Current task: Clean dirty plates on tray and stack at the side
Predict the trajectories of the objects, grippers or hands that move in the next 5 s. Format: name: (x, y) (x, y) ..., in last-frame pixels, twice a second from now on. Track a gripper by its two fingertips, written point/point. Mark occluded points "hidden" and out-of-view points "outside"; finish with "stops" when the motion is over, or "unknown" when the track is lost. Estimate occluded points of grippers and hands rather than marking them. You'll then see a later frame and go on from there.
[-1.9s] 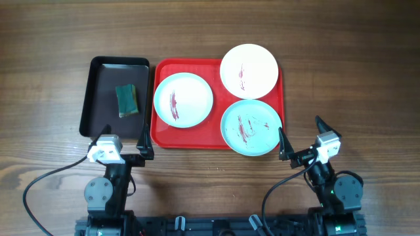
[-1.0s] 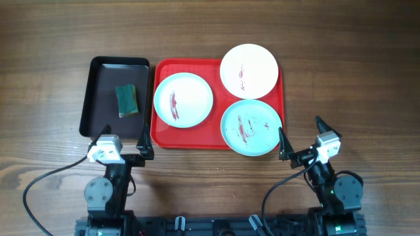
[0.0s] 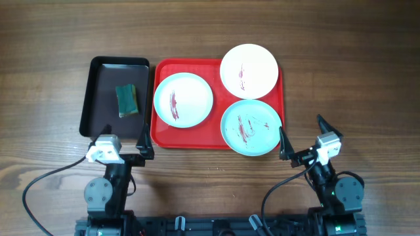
robot's left gripper: (110, 125)/(144, 124) (111, 126)/(145, 127) (103, 118)/(140, 114) (106, 110)/(142, 101) (93, 104)/(128, 91) (83, 102)/(117, 86) (86, 102)/(119, 88) (86, 102)/(119, 88) (86, 102)/(119, 88) (100, 104)/(130, 89) (115, 104)/(137, 94)
robot's right gripper: (281, 127)/(316, 116) (276, 130)/(311, 112) (270, 111)/(302, 92) (263, 86)/(290, 77) (230, 77)/(250, 74) (204, 94)/(214, 93) (201, 97)/(211, 96) (205, 87)/(218, 86) (209, 94)/(218, 93) (214, 97)/(214, 97) (214, 98)/(214, 98)

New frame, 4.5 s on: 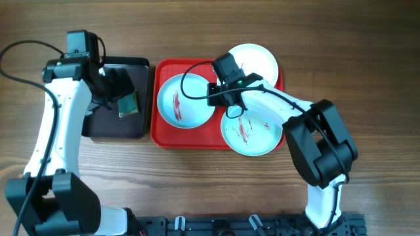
green sponge: (127, 100) (127, 102) (128, 103) (128, 103) (125, 99) (131, 99) (157, 92) (172, 99) (177, 107) (190, 117) (192, 112)
robot's left gripper: (100, 104)/(130, 89) (115, 104)/(137, 94) (123, 103)/(137, 99) (130, 101)/(130, 101) (124, 93)/(124, 93) (127, 94)/(127, 94) (158, 81)/(158, 81) (175, 95)/(175, 95) (177, 102)/(177, 102) (195, 117)/(195, 117) (163, 113)/(164, 113)

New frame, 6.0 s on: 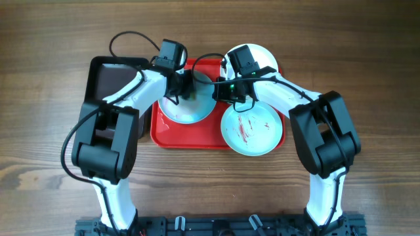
green sponge: (189, 94) (184, 99) (179, 105) (174, 110) (178, 118) (184, 116) (191, 107) (199, 105) (203, 98) (204, 91) (206, 102)
robot's left gripper: (190, 88)/(190, 88) (205, 99)/(205, 99) (182, 91)/(182, 91) (173, 107)/(173, 107) (187, 122)/(187, 122) (166, 117)/(166, 117) (175, 93)/(176, 93) (206, 102)/(206, 102) (201, 91)/(201, 91) (203, 86)/(203, 86) (210, 101)/(210, 101)

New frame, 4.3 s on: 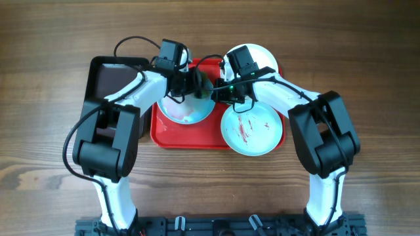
green sponge: (203, 87) (205, 97) (195, 97) (177, 103) (185, 116) (187, 109) (179, 110) (182, 120) (177, 92) (149, 86) (142, 88)
light blue plate: (186, 98) (186, 100) (185, 101) (184, 106) (184, 108) (183, 106) (184, 107) (184, 108) (182, 102) (182, 107) (196, 107)
robot's left gripper: (202, 84)/(202, 84) (209, 101)/(209, 101) (195, 90)/(195, 90) (168, 98)/(168, 98) (185, 120)/(186, 120) (197, 98)/(197, 98) (167, 109)/(167, 109) (193, 125)/(193, 125) (177, 81)/(177, 81) (145, 80)/(145, 80) (139, 81)/(140, 81)
robot's right gripper: (213, 98)/(213, 98) (212, 99)/(212, 99) (212, 98)/(212, 99) (210, 100)/(210, 100) (210, 100)/(210, 100) (210, 100)/(210, 100) (209, 101)/(209, 101) (209, 101)/(209, 101) (209, 100)/(210, 100) (210, 107)/(210, 107) (223, 109)/(224, 109)

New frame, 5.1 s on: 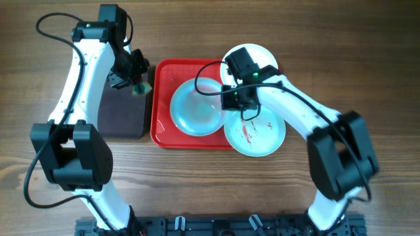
light blue plate: (199, 107) (203, 99) (203, 80) (201, 70) (197, 78) (191, 98) (232, 88) (297, 68) (325, 81) (324, 87) (323, 94)
robot's right gripper: (229, 105)/(229, 105) (231, 93)/(231, 93) (226, 80)/(226, 80) (215, 64)/(215, 64) (216, 63)/(216, 63) (206, 93)/(206, 93) (250, 74)/(251, 74) (337, 75)/(337, 75) (352, 96)/(353, 96) (347, 104)/(352, 108) (324, 95)/(329, 99)

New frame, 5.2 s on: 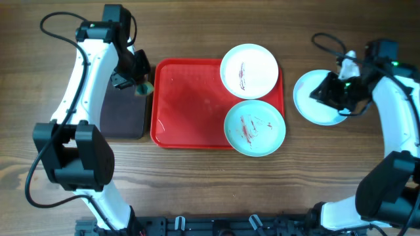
green sponge: (144, 88) (145, 88) (147, 87) (147, 87) (147, 87) (147, 87) (147, 87) (147, 85) (155, 87) (166, 91) (171, 96)
mint green plate: (255, 128) (255, 128) (255, 128) (242, 140) (207, 126) (199, 118) (194, 112) (193, 113) (191, 113) (188, 114) (188, 112)
robot's left gripper: (142, 82)/(143, 81) (145, 81)/(145, 81) (145, 80)/(146, 80) (145, 80)/(146, 80) (145, 80)/(146, 80) (145, 80)/(146, 80) (145, 80)/(146, 80) (146, 78)/(146, 78) (148, 77)/(149, 77) (166, 85)/(166, 85) (175, 92)/(175, 92)
robot's right gripper: (310, 97)/(315, 100) (288, 128)/(291, 130) (284, 136)/(288, 137) (272, 138)/(272, 138) (237, 122)/(237, 122) (223, 116)/(223, 116) (221, 122)/(227, 124) (219, 123)/(223, 125) (217, 119)/(217, 119) (218, 116)/(218, 116) (212, 110)/(217, 110)

